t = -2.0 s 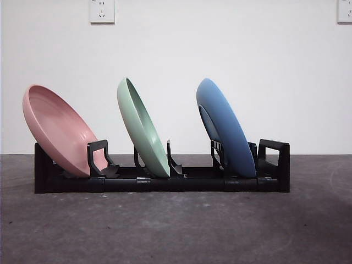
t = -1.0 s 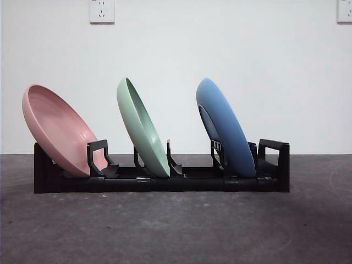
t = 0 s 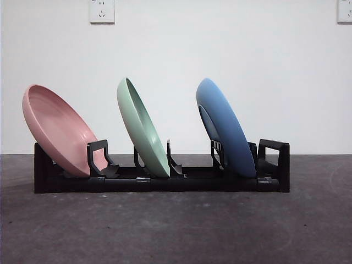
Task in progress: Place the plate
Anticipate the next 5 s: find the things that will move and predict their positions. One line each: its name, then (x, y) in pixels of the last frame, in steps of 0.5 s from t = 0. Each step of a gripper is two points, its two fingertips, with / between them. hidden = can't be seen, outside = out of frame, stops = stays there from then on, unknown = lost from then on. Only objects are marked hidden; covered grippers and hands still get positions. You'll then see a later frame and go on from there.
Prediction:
blue plate: (226, 128) (226, 128) (226, 128) (226, 128) (226, 128) (226, 128) (219, 104) (211, 52) (233, 21) (210, 42) (177, 120)
right gripper: outside (335, 47)/(342, 52) (300, 25)/(324, 45) (235, 26)/(265, 54) (198, 61)/(216, 74) (198, 80)/(204, 82) (198, 54)/(203, 56) outside outside outside (131, 90)/(137, 84)

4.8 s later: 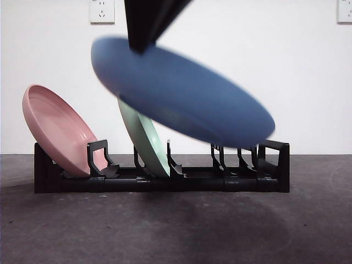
blue plate: (182, 92) (167, 168) (159, 211) (157, 220) stops
pink plate: (64, 131) (64, 131) (64, 131) (64, 131) (64, 131) (64, 131) (64, 131) (64, 131) (64, 131) (64, 131) (58, 119)
left gripper: outside outside outside outside outside (0, 20)/(27, 15) (25, 58)/(52, 62) (31, 83)/(55, 88) (30, 86)/(43, 89) (34, 87)/(41, 90) (32, 76)/(36, 79)
right gripper: (139, 53)/(145, 48) (117, 153)/(124, 145) (98, 225)/(116, 203) (78, 113)/(118, 110) (212, 87)/(237, 87) (277, 99)/(296, 97) (282, 98)/(302, 98) stops

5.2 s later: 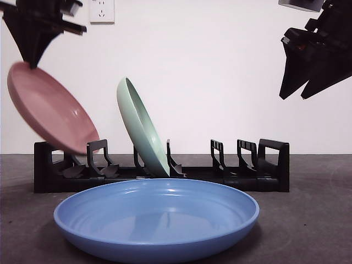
pink plate: (53, 108) (55, 85) (49, 57) (51, 41) (31, 54) (23, 62) (42, 62) (75, 88) (94, 148) (111, 170) (137, 202)
left gripper: (29, 66)/(33, 69) (30, 43)/(34, 46) (19, 15)/(23, 17) (21, 0)/(25, 2) outside outside outside outside (4, 114)/(12, 109) (28, 141)/(37, 136) (53, 175)/(62, 170)
right gripper: (283, 99)/(304, 99) (283, 99)/(304, 99) (283, 100)/(304, 100) (283, 100)/(304, 100) (284, 100)/(305, 100) (284, 101)/(305, 101) (285, 103)/(306, 104) (288, 106)/(309, 106) stops

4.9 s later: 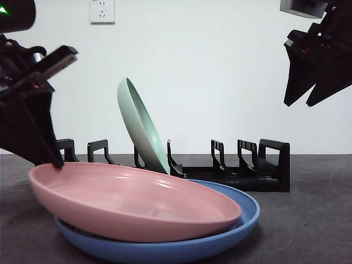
pink plate: (135, 202) (150, 206) stops
green plate: (143, 128) (143, 128) (143, 128) (143, 128) (143, 128) (143, 127) (145, 108) (149, 64) (141, 95) (144, 114) (148, 186)
left gripper: (51, 173)/(60, 168) (61, 186)/(79, 175) (58, 189)/(92, 166) outside outside outside outside outside outside outside outside
right gripper: (288, 106)/(309, 106) (286, 105)/(308, 106) (256, 83)/(278, 90) (181, 24)/(203, 45) (116, 48)/(137, 70) (112, 78)/(128, 85) (121, 61)/(130, 59) (116, 15)/(126, 13) (93, 70)/(104, 63) (87, 101)/(99, 92) (91, 193)/(103, 179)

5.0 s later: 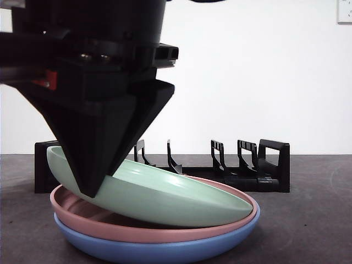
green plate: (148, 189) (156, 199) stops
right gripper: (91, 197)/(103, 183) (26, 215)/(92, 181) (105, 32)/(146, 40) (300, 59)/(325, 55) (329, 62)/(351, 59) (328, 59)/(351, 57) (327, 59)/(351, 57) (327, 58)/(351, 56) (334, 43)/(351, 41) outside outside

